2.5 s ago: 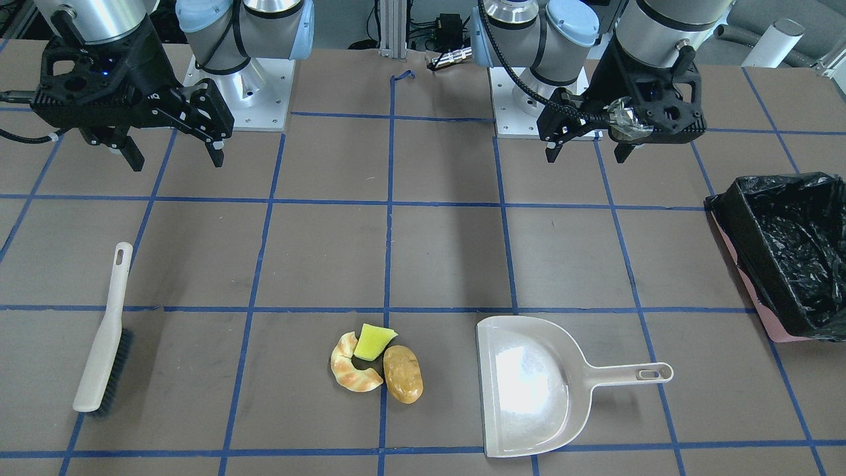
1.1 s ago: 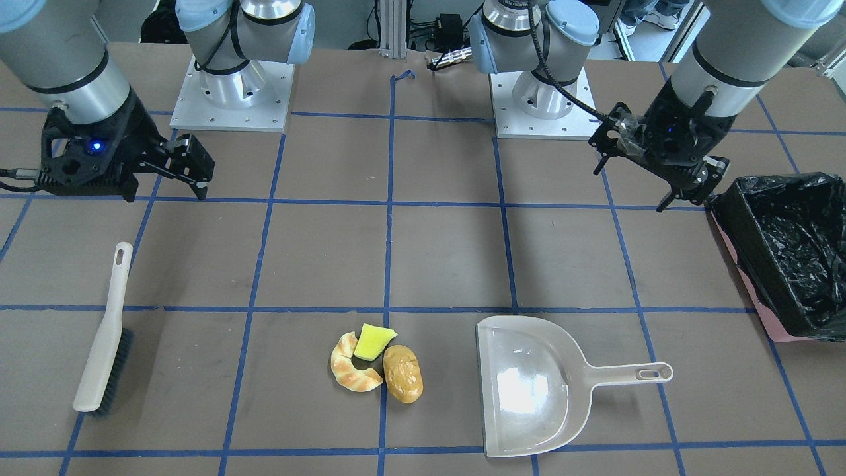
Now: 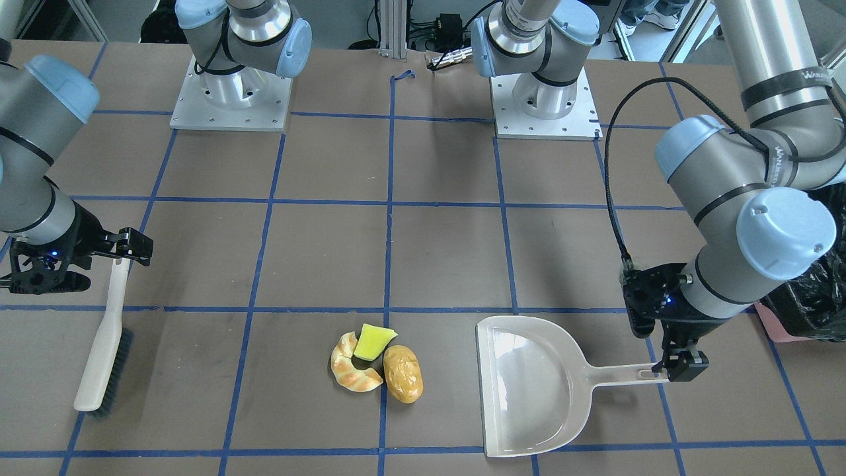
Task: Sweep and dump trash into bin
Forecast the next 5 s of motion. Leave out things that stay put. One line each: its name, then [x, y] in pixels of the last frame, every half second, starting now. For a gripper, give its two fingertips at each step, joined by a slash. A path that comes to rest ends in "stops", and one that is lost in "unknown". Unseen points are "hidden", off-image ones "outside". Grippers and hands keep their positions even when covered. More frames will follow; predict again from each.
white hand brush: [104, 331] [104, 331] [104, 331] [107, 331] [111, 331] [138, 324] [169, 316] [203, 307] [268, 283] [309, 287] [334, 300]
robot's left gripper: [654, 367]/[640, 313] [650, 388]/[634, 334] [651, 392]/[630, 339] [645, 394]/[625, 342] [639, 391]/[624, 349] [636, 389]/[623, 354] [629, 383]/[622, 364] [623, 382]/[617, 363] stops
robot's right gripper: [147, 262]/[93, 265] [146, 267]/[93, 269] [147, 268]/[100, 270] [146, 269]/[108, 271] [136, 270]/[121, 271] [133, 268]/[117, 268] [167, 250]/[151, 249] [241, 237]/[225, 234] [312, 215]/[298, 211] [352, 217]/[339, 211] [376, 236]/[364, 231]

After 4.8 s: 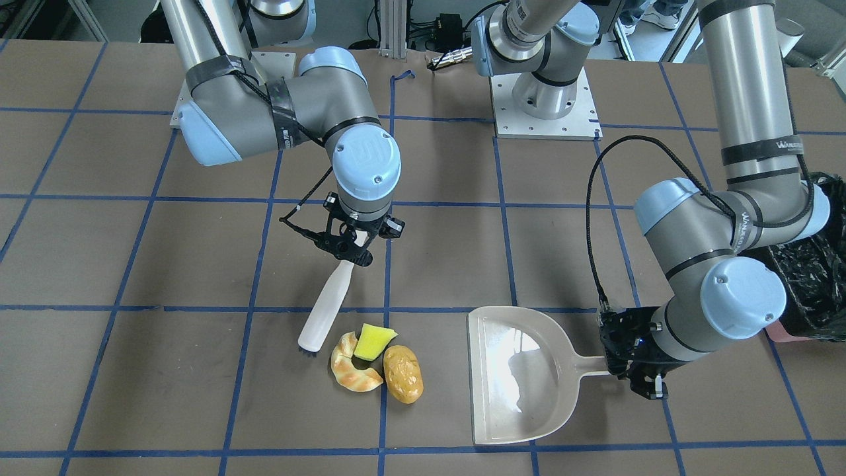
white hand brush: [330, 296] [341, 307] [373, 319] [409, 330] [453, 336] [485, 334] [500, 338] [458, 365] [418, 392] [432, 402] [446, 412]
curved croissant: [353, 365] [353, 365] [390, 378] [428, 393] [453, 409] [457, 408] [457, 406] [457, 406] [457, 406] [463, 404] [468, 402]
yellow sponge piece: [374, 344] [374, 344] [406, 349] [441, 352] [477, 347] [504, 349] [525, 351] [523, 351] stops
golden brown potato: [403, 374] [403, 374] [435, 377] [468, 383] [495, 396] [514, 403] [526, 407] [519, 405] [513, 403] [514, 407] [516, 410]
robot's right gripper: [369, 230]/[357, 224] [383, 245]/[370, 240] [397, 252]/[384, 248] [421, 259]/[407, 258] [453, 264]/[439, 264] [494, 264]/[480, 264] [506, 257]/[491, 257] [447, 281]/[432, 281] [409, 315]/[394, 317] [411, 346]/[396, 349] [442, 331]/[427, 333]

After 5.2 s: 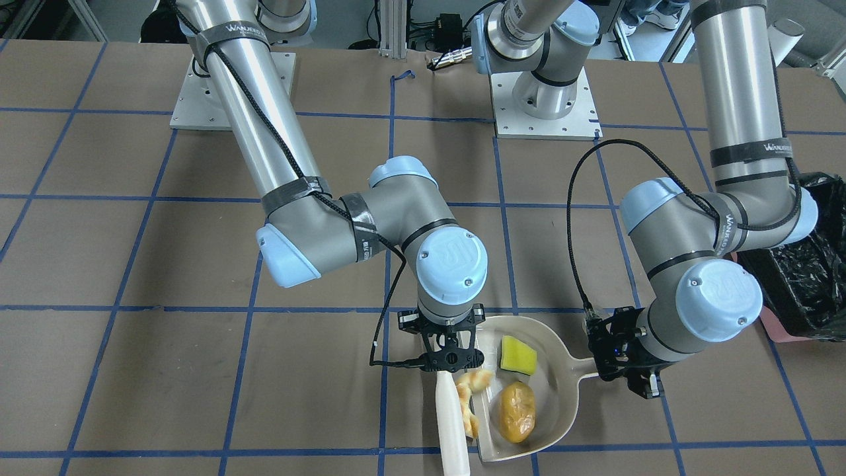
white hand brush: [452, 416] [471, 397] [480, 380] [362, 394] [251, 402] [181, 375] [121, 352] [99, 343] [84, 335] stops
white dustpan: [550, 385] [549, 385] [548, 384] [554, 380] [565, 371] [602, 343] [651, 310] [739, 257] [813, 223] [845, 234] [845, 234]
curved croissant: [471, 401] [501, 393] [529, 386] [533, 382] [542, 376] [579, 350] [627, 318] [712, 265] [792, 231] [845, 239] hidden
yellow sponge piece: [518, 356] [522, 352] [527, 347] [533, 343] [544, 336] [583, 312] [633, 283] [723, 236] [787, 202] hidden hidden
golden brown potato: [517, 411] [528, 415] [538, 418] [543, 414] [553, 408] [590, 382] [638, 350] [727, 292] [791, 251] hidden hidden
robot's left gripper: [617, 373]/[611, 355] [617, 374]/[611, 355] [616, 374]/[610, 355] [615, 374]/[609, 356] [633, 371]/[627, 352] [674, 354]/[669, 335] [747, 323]/[743, 304] outside/[844, 259] outside outside outside
robot's right gripper: [461, 319]/[447, 320] [498, 291]/[484, 292] [484, 299]/[470, 300] [410, 323]/[394, 321] [291, 341]/[275, 337] [206, 309]/[190, 306] [141, 284]/[125, 284] [112, 280]/[96, 280] stops

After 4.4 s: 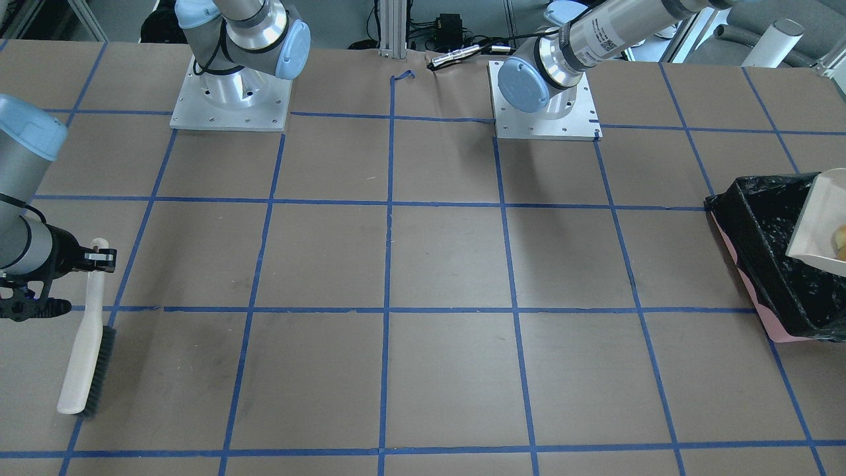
white dustpan: [845, 234] [845, 234] [845, 234] [845, 230] [845, 221] [845, 219] [845, 219] [845, 219] [845, 214] [845, 208] [831, 215]
curved croissant: [845, 239] hidden hidden hidden [773, 225] [772, 223] [768, 220] [767, 218] [767, 218] [767, 218] hidden
yellow sponge piece: hidden hidden hidden hidden [837, 213] [839, 210] [843, 206] [840, 203] [825, 219] [810, 238] hidden
robot's right gripper: [112, 268]/[96, 268] [111, 274]/[95, 274] [114, 277]/[98, 277] [117, 279]/[101, 279] [123, 280]/[100, 280] [126, 280]/[88, 280] [109, 279]/[49, 278] [95, 229]/[24, 225] [169, 200]/[92, 194] [212, 189]/[133, 185] [228, 178]/[152, 176]

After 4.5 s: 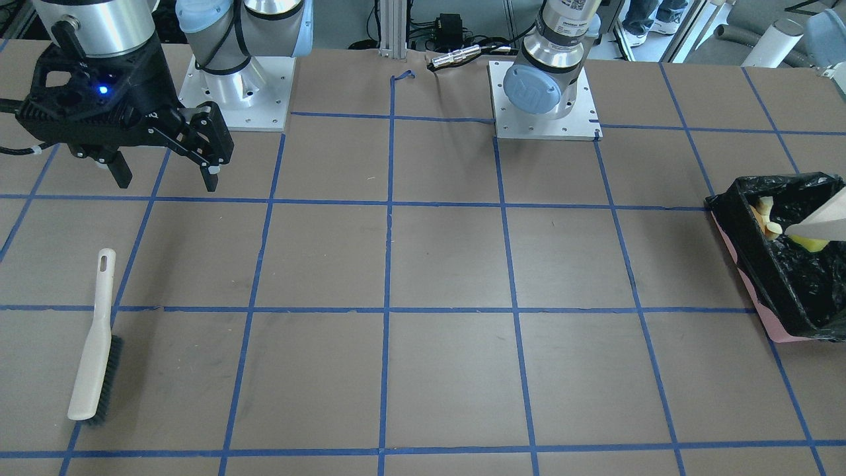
white dustpan: [845, 208] [830, 215] [813, 223] [784, 243] [715, 299] [646, 355] [598, 379] [578, 373] [570, 372] stops
robot's left gripper: outside outside outside outside [769, 304]/[759, 286] [703, 348]/[692, 328] [676, 374]/[667, 354] [652, 377]/[648, 357] [637, 385]/[634, 366] stops
robot's right gripper: [212, 188]/[133, 185] [230, 176]/[154, 174] [233, 172]/[159, 170] stops

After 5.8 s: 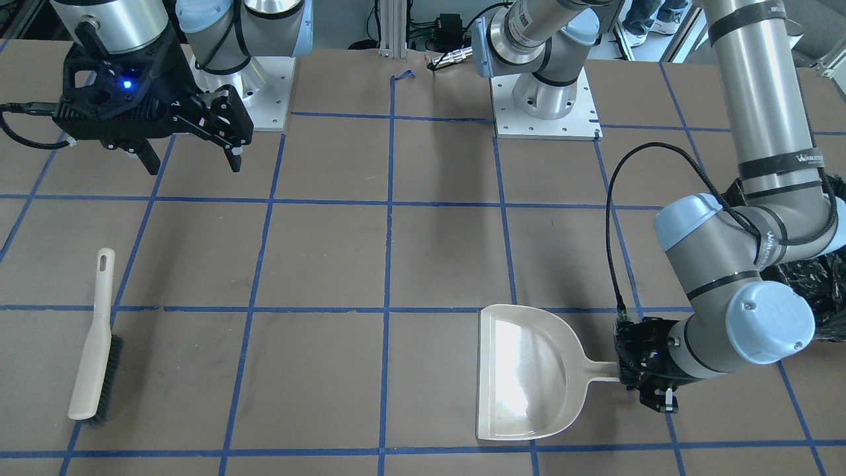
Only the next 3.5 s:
robot's left gripper: [629, 387]/[626, 361] [633, 385]/[626, 357] [607, 347]/[593, 315] [589, 272]/[564, 240] [610, 191]/[556, 162] [625, 156]/[557, 136] [627, 145]/[559, 135] [636, 143]/[568, 141]

